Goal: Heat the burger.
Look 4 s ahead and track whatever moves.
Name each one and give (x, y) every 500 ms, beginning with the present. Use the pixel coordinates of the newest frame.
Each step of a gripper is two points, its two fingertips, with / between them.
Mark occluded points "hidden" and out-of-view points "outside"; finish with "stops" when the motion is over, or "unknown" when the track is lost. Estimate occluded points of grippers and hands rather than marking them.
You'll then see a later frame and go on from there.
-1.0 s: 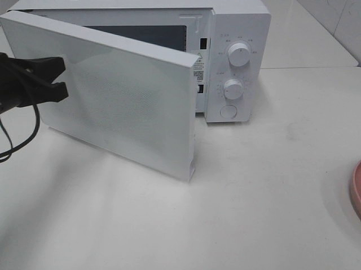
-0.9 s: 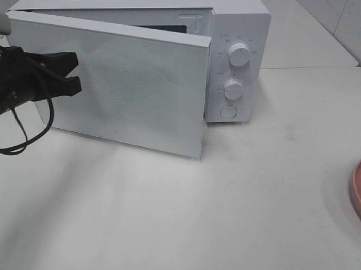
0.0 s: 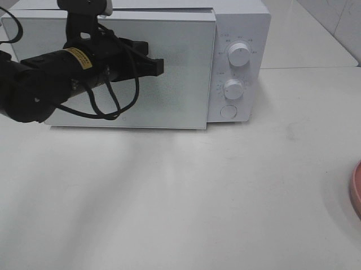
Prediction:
black gripper: (147, 48)/(163, 66) (168, 53)/(179, 63) (189, 57)/(195, 60) (171, 90)/(177, 87) (141, 128)/(147, 120) outside outside outside outside

